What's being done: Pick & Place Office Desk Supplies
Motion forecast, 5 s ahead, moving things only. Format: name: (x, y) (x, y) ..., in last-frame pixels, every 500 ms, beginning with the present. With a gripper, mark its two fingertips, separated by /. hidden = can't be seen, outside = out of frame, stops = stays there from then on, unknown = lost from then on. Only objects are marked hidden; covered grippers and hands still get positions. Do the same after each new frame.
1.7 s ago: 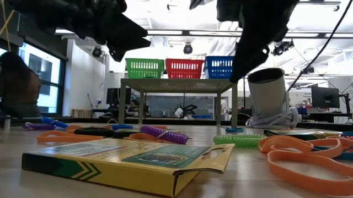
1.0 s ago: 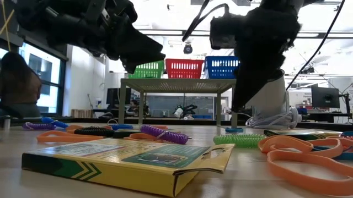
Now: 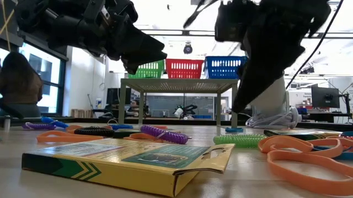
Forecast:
green spiral wrist coil: (240, 141) (240, 141) (240, 141) (240, 141) (239, 141) (238, 139) (237, 134) (241, 129) (248, 102) (252, 67) (257, 31)
robot's left gripper: (169, 43)/(167, 34) (169, 43)/(167, 34) (169, 43)/(167, 35) (167, 50)/(164, 42) stops
robot's right gripper: (235, 101)/(231, 109) (231, 103)/(231, 111) (232, 116)/(232, 121) (235, 117)/(230, 120) (225, 151)/(225, 146) (232, 156)/(232, 150) (237, 157)/(237, 156) (234, 138)/(234, 138) (235, 107)/(235, 106) (244, 56)/(244, 55) (249, 39)/(249, 39)

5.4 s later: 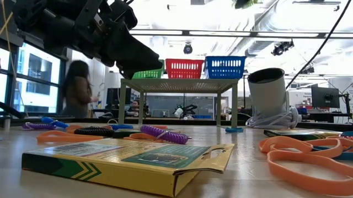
green spiral wrist coil: (246, 1) (237, 17) (230, 38) hidden hidden hidden hidden hidden hidden hidden hidden
robot's left gripper: (164, 53)/(161, 44) (163, 54)/(160, 46) (163, 55)/(160, 47) (160, 61)/(156, 53) (160, 60)/(156, 53) (160, 60)/(157, 53) (159, 63)/(155, 57) (160, 62)/(155, 57) (160, 64)/(156, 58) (159, 64)/(146, 59) (110, 59)/(74, 48)
robot's right gripper: (239, 4)/(239, 4) (235, 17)/(236, 17) (228, 45)/(228, 45) (227, 58)/(227, 58) (226, 63)/(226, 63) (219, 67)/(226, 65) (220, 51)/(231, 51) outside/(256, 5) (274, 12)/(283, 17) (259, 27)/(268, 33) (259, 39)/(267, 44)

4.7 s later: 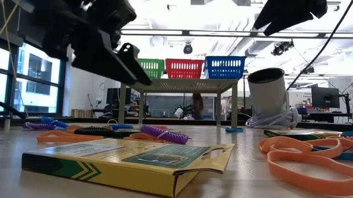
robot's left gripper: (151, 70)/(135, 67) (59, 72)/(13, 55) (33, 86)/(15, 72) (52, 88)/(41, 74) (63, 89)/(59, 77) (68, 88)/(61, 75) outside/(4, 80) outside outside (34, 83)/(50, 44) (81, 85)/(84, 52)
robot's right gripper: (255, 28)/(264, 34) (263, 42)/(271, 46) (261, 39)/(268, 42) (250, 39)/(259, 39) (249, 41)/(258, 41) stops

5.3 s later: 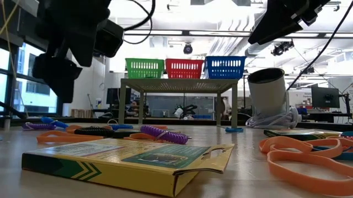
robot's left gripper: (72, 84)/(89, 47) (53, 73)/(56, 21) (43, 66)/(33, 1) (47, 31)/outside (32, 50)/outside outside/(12, 7) outside outside (0, 59)/outside (47, 69)/(44, 23) outside

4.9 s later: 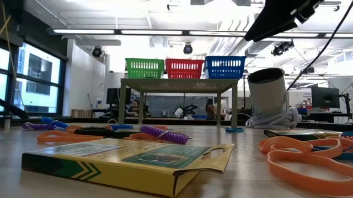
robot's left gripper: (20, 9)/outside outside (5, 70)/outside outside outside (4, 68)/outside (6, 70)/(16, 68) outside outside outside outside

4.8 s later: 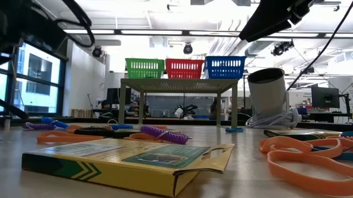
robot's left gripper: outside outside outside outside outside outside (85, 35)/(85, 6) outside outside outside outside
robot's right gripper: (241, 38)/(247, 40) (240, 38)/(247, 40) (240, 38)/(247, 40) (240, 38)/(247, 40) (240, 38)/(246, 40) (240, 38)/(246, 40) (240, 38)/(246, 40) (239, 37)/(246, 40) outside/(221, 8) outside outside

